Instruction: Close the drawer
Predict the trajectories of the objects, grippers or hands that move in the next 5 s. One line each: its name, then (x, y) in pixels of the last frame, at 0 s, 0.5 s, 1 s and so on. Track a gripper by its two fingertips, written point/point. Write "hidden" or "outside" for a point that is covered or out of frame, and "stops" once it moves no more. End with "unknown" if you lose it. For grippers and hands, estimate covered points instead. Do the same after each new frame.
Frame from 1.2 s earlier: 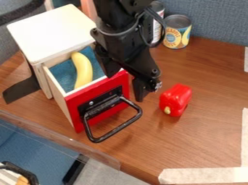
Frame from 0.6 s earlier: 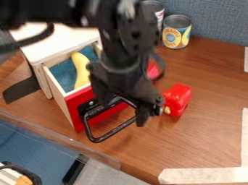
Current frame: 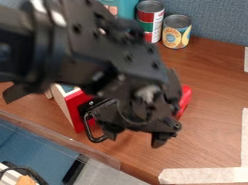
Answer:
red-fronted wooden drawer: (86, 86) (86, 86) (86, 86) (86, 86) (84, 83) (81, 79) (76, 73) (69, 63) (65, 57) (64, 56) (64, 56)
black robot gripper: (113, 139)/(155, 147) (123, 152)/(164, 151) (127, 158)/(163, 148) (130, 163)/(161, 146) (122, 157)/(152, 139) (112, 149)/(140, 130) (102, 139)/(129, 121) (92, 127)/(117, 110) (82, 123)/(106, 106) (83, 127)/(108, 110) (102, 136)/(130, 121)

